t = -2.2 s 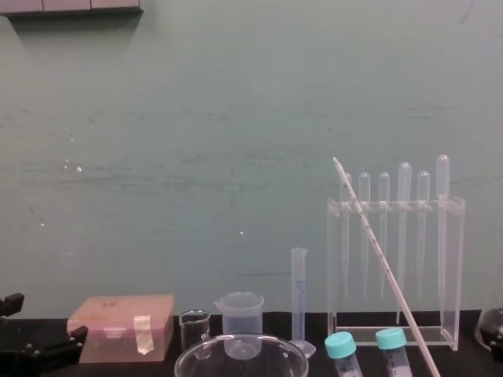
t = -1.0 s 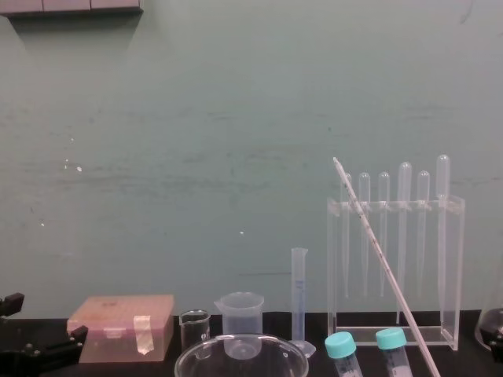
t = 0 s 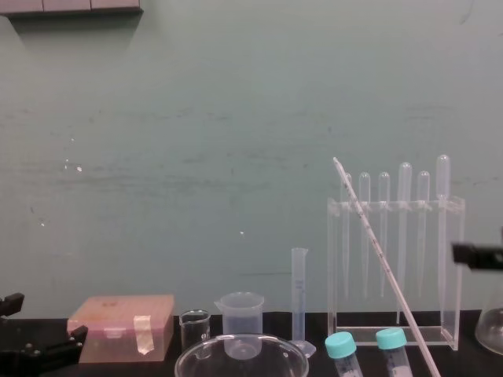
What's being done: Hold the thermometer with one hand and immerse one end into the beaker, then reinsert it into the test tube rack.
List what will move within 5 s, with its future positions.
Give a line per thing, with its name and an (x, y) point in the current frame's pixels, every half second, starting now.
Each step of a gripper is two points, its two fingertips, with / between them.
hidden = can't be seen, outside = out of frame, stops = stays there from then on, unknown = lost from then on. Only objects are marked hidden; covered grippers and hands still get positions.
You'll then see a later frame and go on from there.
glass thermometer: (396, 289) (396, 289) (396, 289) (396, 289) (396, 289) (396, 289) (403, 275) (431, 241) (450, 179) (398, 104) (315, 81)
right black gripper: (456, 253)/(472, 259) (379, 224)/(403, 217) (334, 237)/(361, 230) (329, 239)/(357, 232) (338, 236)/(357, 232) (346, 234)/(355, 231) (360, 211)/(365, 209) (397, 163)/(402, 163) (426, 89)/(431, 91) outside outside

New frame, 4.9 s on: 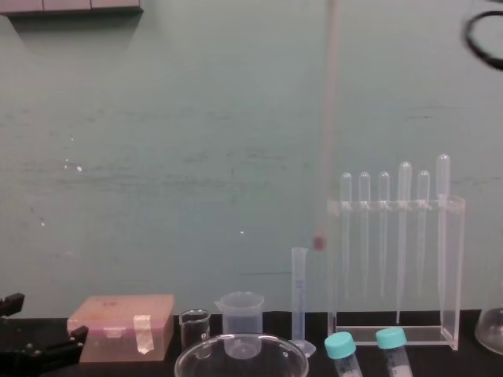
glass thermometer: (330, 67) (254, 139) (196, 206) (213, 250) (218, 271) (221, 275) (222, 274) (222, 274) stops
right black gripper: outside outside (163, 100)/(170, 102) (180, 160)/(186, 162) (186, 187)/(191, 188) (189, 192)/(194, 192) (189, 191)/(195, 192) stops

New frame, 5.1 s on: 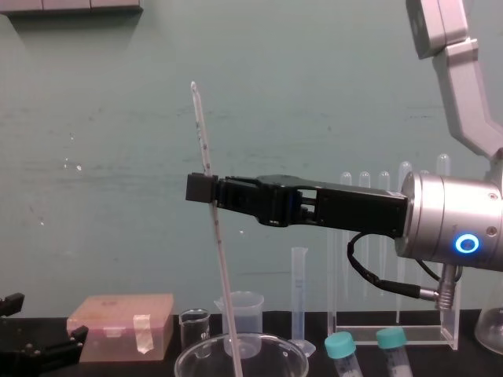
glass thermometer: (224, 270) (225, 271) (223, 272) (222, 274) (222, 273) (222, 271) (225, 236) (282, 112) (388, 118) (443, 194) (441, 222)
right black gripper: (190, 187)/(196, 188) (192, 188)/(197, 189) (190, 191)/(196, 191) (190, 193)/(196, 194) (190, 191)/(196, 192) (190, 188)/(196, 189) (195, 149)/(200, 150) (209, 38)/(215, 42) outside (416, 99)/(421, 101) (412, 134)/(416, 136)

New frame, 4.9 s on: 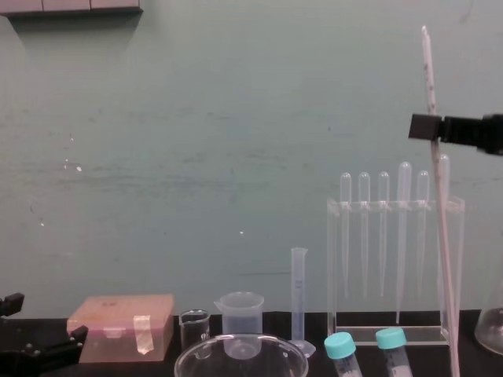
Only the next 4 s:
glass thermometer: (442, 216) (436, 246) (431, 276) (430, 278) (395, 288) stops
right black gripper: (413, 126)/(418, 128) (405, 167)/(410, 167) (397, 207)/(402, 207) (394, 209)/(399, 209) (387, 209)/(405, 208) (381, 208)/(406, 204) (410, 231)/(425, 226) (449, 260)/(449, 254) (479, 283)/(468, 277)

